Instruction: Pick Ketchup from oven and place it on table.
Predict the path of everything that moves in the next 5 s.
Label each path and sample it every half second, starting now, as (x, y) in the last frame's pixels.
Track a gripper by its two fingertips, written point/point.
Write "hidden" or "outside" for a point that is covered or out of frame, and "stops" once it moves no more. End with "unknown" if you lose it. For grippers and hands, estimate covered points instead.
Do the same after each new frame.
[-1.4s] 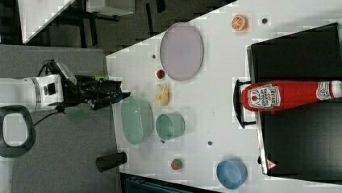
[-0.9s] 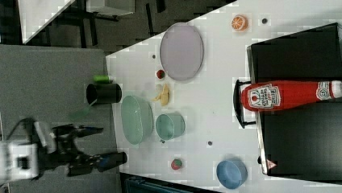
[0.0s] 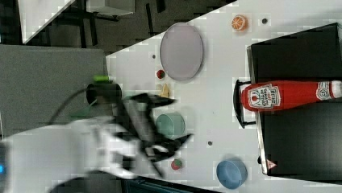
red ketchup bottle: (288, 95) (288, 95) (289, 94) (290, 92) (287, 87) (280, 81) (216, 76) (157, 77) (170, 88) (183, 100) (200, 106)
black robot gripper: (176, 100)/(192, 134) (232, 87)/(242, 126) (255, 82)/(262, 119) (262, 84)/(266, 115) (263, 82)/(266, 111) (256, 76)/(259, 107) (196, 75)/(204, 103) (142, 80)/(156, 102) (158, 92)/(171, 108) (175, 104)/(187, 114) (188, 105)/(199, 118)

